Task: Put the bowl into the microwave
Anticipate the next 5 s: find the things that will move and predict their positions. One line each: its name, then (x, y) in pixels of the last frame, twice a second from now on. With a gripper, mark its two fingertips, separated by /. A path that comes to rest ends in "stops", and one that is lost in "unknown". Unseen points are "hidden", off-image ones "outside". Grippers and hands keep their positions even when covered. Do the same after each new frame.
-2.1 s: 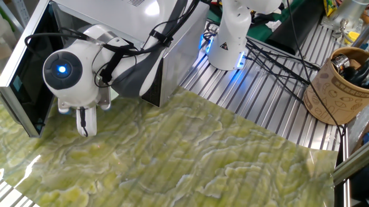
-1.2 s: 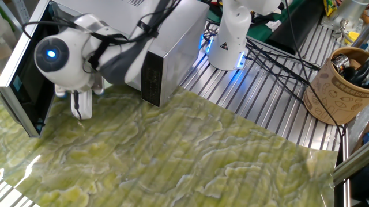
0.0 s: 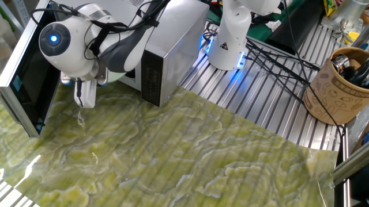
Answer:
pale green bowl: (104, 64) (106, 60) (107, 55) (108, 52) hidden hidden hidden hidden hidden hidden hidden
gripper: (100, 84)/(100, 84) (102, 81)/(102, 81) (101, 70)/(101, 70) (102, 70)/(102, 70) (102, 72)/(102, 72) (100, 72)/(100, 73) (100, 72)/(100, 72) (100, 72)/(100, 72) (100, 72)/(100, 72) (100, 72)/(100, 72) (98, 62)/(96, 86)

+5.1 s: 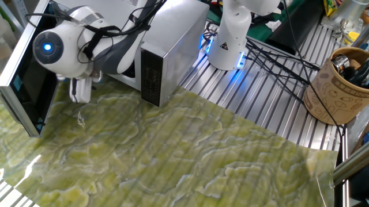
gripper: (95, 64)/(94, 88) (89, 68)/(90, 93) (84, 70)/(91, 94) (80, 74)/(88, 97) (79, 83)/(88, 105) (80, 85)/(88, 107) (83, 85)/(90, 107) (83, 86)/(91, 108) (82, 87)/(92, 108) (84, 85)/(94, 106) (86, 78)/(96, 98)

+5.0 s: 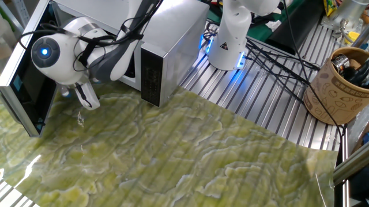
microwave door: (35, 70) (35, 70) (35, 70) (33, 70) (31, 70) (30, 69) (27, 69) (28, 69) (24, 68) (25, 68) (27, 69)
gripper: (86, 78)/(96, 98) (88, 73)/(95, 94) (93, 67)/(98, 89) (91, 66)/(96, 88) (87, 67)/(92, 89) (85, 67)/(88, 90) (88, 69)/(89, 91) (88, 69)/(91, 91) (87, 70)/(95, 90) (89, 70)/(102, 88) (93, 69)/(109, 85)

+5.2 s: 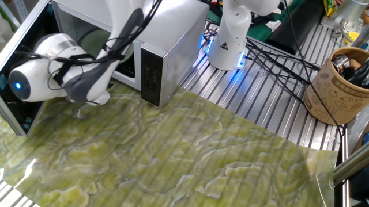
gripper: (94, 68)/(110, 84) (92, 67)/(109, 83) (91, 68)/(109, 83) (94, 66)/(111, 81) (95, 63)/(112, 78) (98, 60)/(114, 75) (98, 58)/(115, 73) (99, 57)/(116, 72) (97, 58)/(114, 73) (99, 56)/(116, 71) (101, 54)/(118, 69)

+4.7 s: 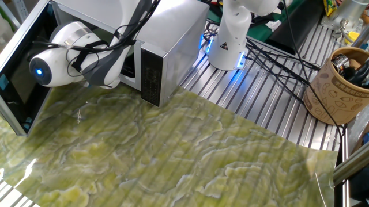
gripper: (101, 54)/(118, 69) (103, 54)/(119, 68) (103, 54)/(120, 68) (97, 56)/(114, 72) (84, 56)/(101, 74) (76, 55)/(93, 73) (72, 53)/(89, 71) (73, 50)/(91, 69) (73, 45)/(91, 64) (71, 36)/(88, 55) (72, 22)/(89, 42)

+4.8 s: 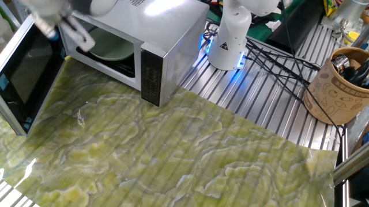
gripper: (71, 25)/(89, 44) (72, 21)/(89, 41) (72, 21)/(89, 41) (72, 21)/(89, 41) (81, 30)/(81, 30) (78, 29)/(78, 29) (76, 22)/(76, 22) (65, 13)/(65, 13) (65, 12)/(65, 12) (64, 13)/(64, 13) (43, 13)/(43, 13)

